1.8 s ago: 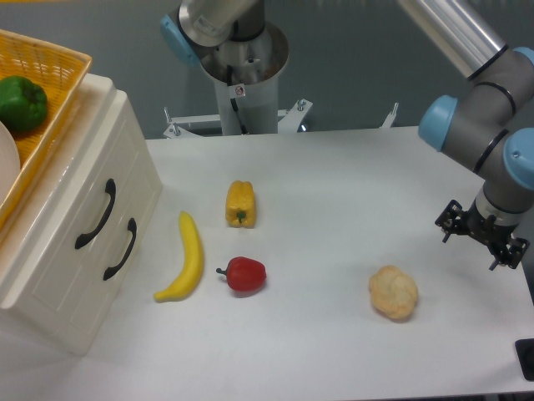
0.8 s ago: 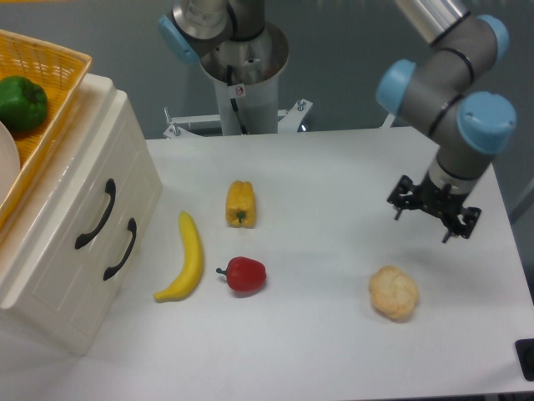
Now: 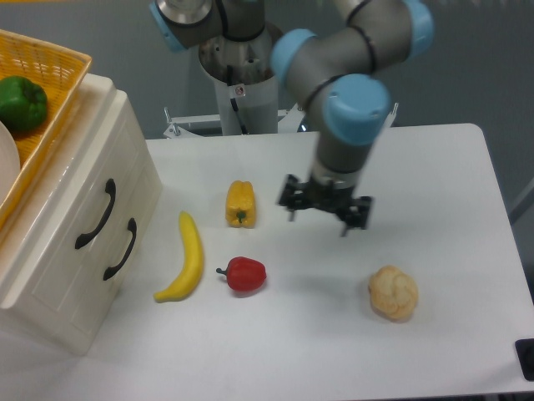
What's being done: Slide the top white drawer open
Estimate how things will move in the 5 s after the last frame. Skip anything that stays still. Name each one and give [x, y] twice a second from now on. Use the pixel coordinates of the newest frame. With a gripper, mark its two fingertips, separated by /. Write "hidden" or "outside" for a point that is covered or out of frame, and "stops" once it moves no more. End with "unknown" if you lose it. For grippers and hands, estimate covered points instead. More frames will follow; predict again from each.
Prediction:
white drawer with black handle: [27, 206] [27, 206] [27, 206] [27, 206] [27, 206] [27, 206] [27, 206] [27, 206] [33, 207] [38, 209] [50, 212]
gripper: [345, 231]/[297, 218] [248, 225]/[202, 209] [208, 230]/[161, 214] [186, 230]/[137, 213] [166, 228]/[118, 210] [154, 228]/[105, 210] [150, 231]/[102, 213] [151, 234]/[103, 215] [159, 239]/[112, 221] [164, 242]/[115, 223] [175, 245]/[126, 227]

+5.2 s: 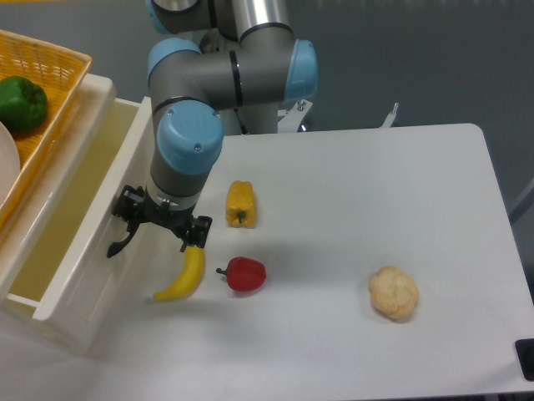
white drawer with black handle: [55, 213] [66, 214] [76, 216] [87, 218] [99, 220] [110, 221] [121, 222] stops
gripper: [181, 246]/[133, 228] [194, 247]/[146, 229] [204, 248]/[155, 230] [216, 250]/[168, 233] [228, 251]/[180, 235] [241, 250]/[192, 234] [253, 251]/[204, 235] [260, 253]/[210, 237] [259, 253]/[210, 237] [252, 254]/[204, 239] [251, 254]/[203, 238]

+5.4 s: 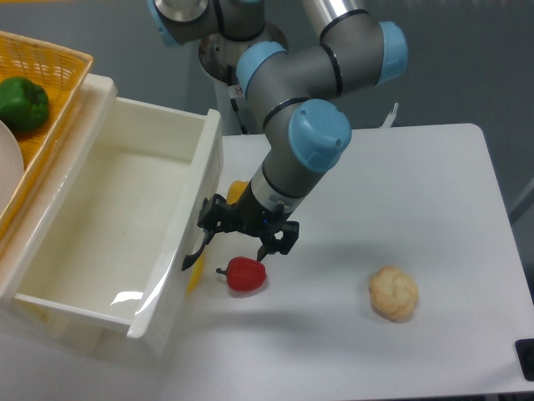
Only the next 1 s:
gripper: [256, 255]/[208, 239] [311, 265]/[261, 255] [370, 276]/[324, 257]

